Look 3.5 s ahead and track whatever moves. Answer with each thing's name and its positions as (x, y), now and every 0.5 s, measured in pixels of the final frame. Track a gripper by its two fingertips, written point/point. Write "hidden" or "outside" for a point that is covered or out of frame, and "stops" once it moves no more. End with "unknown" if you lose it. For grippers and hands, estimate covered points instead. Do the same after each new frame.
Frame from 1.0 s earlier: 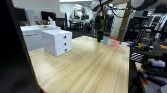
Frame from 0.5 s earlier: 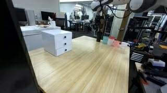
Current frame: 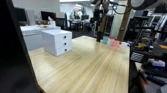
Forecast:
gripper: (99, 26)/(93, 27) (99, 23)/(92, 24) (100, 23)/(93, 25) (98, 24)/(92, 25) (101, 26)/(94, 27) (108, 31)/(102, 33) (110, 32)/(105, 34) (110, 32)/(105, 34)

